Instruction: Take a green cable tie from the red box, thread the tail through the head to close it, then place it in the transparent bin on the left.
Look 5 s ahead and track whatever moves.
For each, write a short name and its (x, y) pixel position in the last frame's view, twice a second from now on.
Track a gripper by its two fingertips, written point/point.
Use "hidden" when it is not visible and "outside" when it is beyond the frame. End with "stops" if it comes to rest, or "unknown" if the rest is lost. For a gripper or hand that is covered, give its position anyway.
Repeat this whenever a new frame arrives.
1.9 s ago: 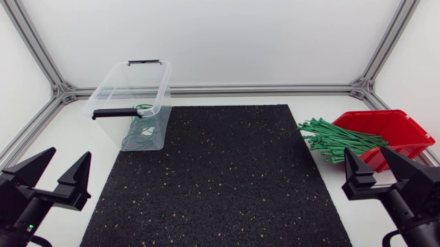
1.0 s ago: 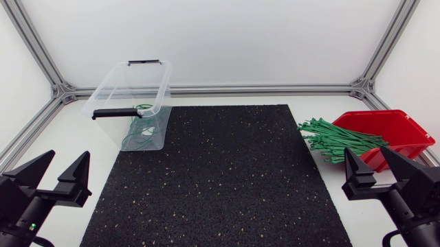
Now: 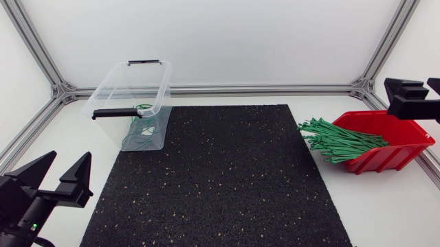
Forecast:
robot's right gripper: (382, 80)/(432, 79) (362, 104)/(400, 91) (347, 155)/(368, 126) (347, 174)/(354, 148) (340, 166)/(343, 153) (338, 163)/(339, 156) (337, 163)/(338, 156) (335, 165)/(336, 160) (335, 167)/(336, 162) (337, 165)/(337, 162) (338, 159)/(339, 156)

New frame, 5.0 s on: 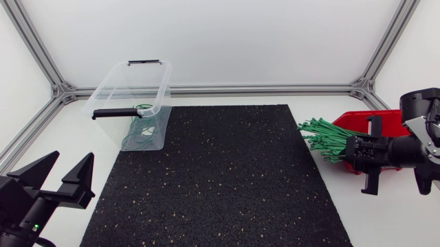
green cable tie: (357, 150) (357, 150) (357, 150) (357, 150) (357, 151) (359, 153) (362, 149) (362, 140) (371, 108) (367, 96) (328, 130)
robot's right gripper: (338, 159)/(339, 156) (338, 160)/(339, 153) (338, 165)/(339, 157) (338, 161)/(338, 155) (338, 160)/(338, 156) (339, 164)/(339, 163) (340, 155)/(340, 155) (341, 142)/(341, 142) (369, 74)/(369, 74) (392, 25)/(392, 25) (313, 97)/(313, 97)

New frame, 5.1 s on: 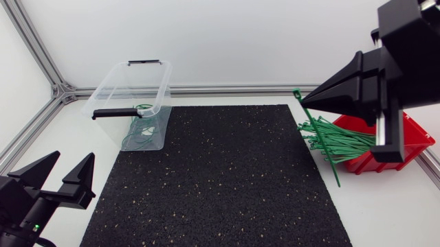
green cable tie: (320, 137) (265, 167) (252, 178) (245, 185) (243, 188) (247, 203) (247, 205) (247, 205) (248, 202) (249, 198) (249, 190)
robot's right gripper: (297, 106)/(297, 106) (231, 150)/(231, 150) (211, 170)/(211, 170) (201, 179)/(201, 179) (197, 187)/(197, 187) (195, 201)/(196, 195) (201, 208)/(202, 196) (205, 208)/(206, 197) (210, 203)/(210, 197) (212, 196)/(212, 196) (209, 188)/(209, 188)

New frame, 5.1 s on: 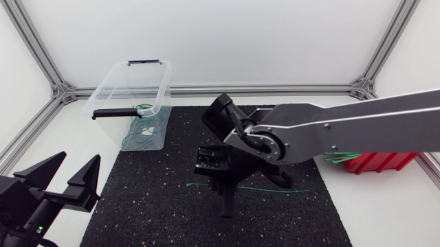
green cable tie: (249, 188) (252, 185) (250, 193) (247, 200) (246, 207) (244, 212) (244, 220) (244, 223) (244, 223) (242, 217) (239, 208)
robot's right gripper: (209, 187)/(209, 187) (209, 179)/(209, 179) (209, 183)/(209, 183) (208, 212)/(210, 194) (212, 196)/(216, 177) (206, 208)/(209, 188) (208, 219)/(211, 197) (203, 234)/(204, 211) (206, 231)/(206, 221) (206, 230)/(206, 229) (203, 218)/(203, 217)

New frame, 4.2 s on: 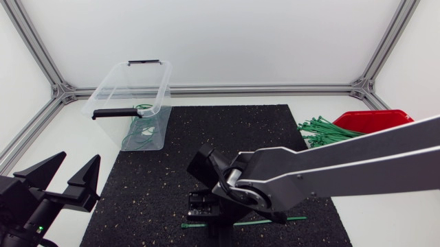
green cable tie: (244, 223) (241, 214) (238, 204) (234, 195) (232, 182) (229, 169) (218, 166) (210, 161) stops
robot's left gripper: (68, 153)/(104, 157) (69, 153)/(105, 158) (73, 154)/(109, 159) (106, 161)/(130, 169) (113, 137)/(134, 155) (141, 133)/(154, 162) (158, 126)/(165, 158) (168, 122)/(171, 148) (169, 121)/(169, 138) (169, 122)/(168, 135) (169, 124)/(169, 134)
robot's right gripper: (206, 231)/(206, 225) (208, 227)/(208, 226) (201, 212)/(201, 212) (199, 187)/(199, 186) (203, 160)/(203, 160) (196, 150)/(196, 149) (183, 148)/(183, 148) (176, 143)/(177, 143) (180, 137)/(180, 136) (176, 144)/(176, 143) (179, 138)/(179, 138)

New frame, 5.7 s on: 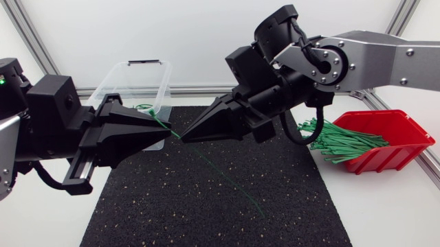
green cable tie: (210, 163) (205, 157) (201, 151) (197, 147) (193, 143) (192, 140) (193, 139) (196, 141) (199, 139) (199, 143) (198, 144)
robot's left gripper: (172, 128)/(172, 135) (173, 131)/(173, 132) (164, 124)/(164, 124) (161, 121)/(161, 121) (167, 119)/(167, 119) (170, 117)/(170, 117) (171, 115)/(172, 115) (174, 113)/(176, 116) (173, 118)/(175, 123) (172, 108)/(175, 115) (171, 108)/(175, 116)
robot's right gripper: (179, 140)/(179, 140) (178, 143)/(178, 142) (178, 153)/(181, 139) (174, 156)/(183, 133) (172, 149)/(184, 125) (175, 142)/(182, 129) (175, 138)/(176, 137) (174, 139)/(174, 139) (181, 133)/(181, 133) stops

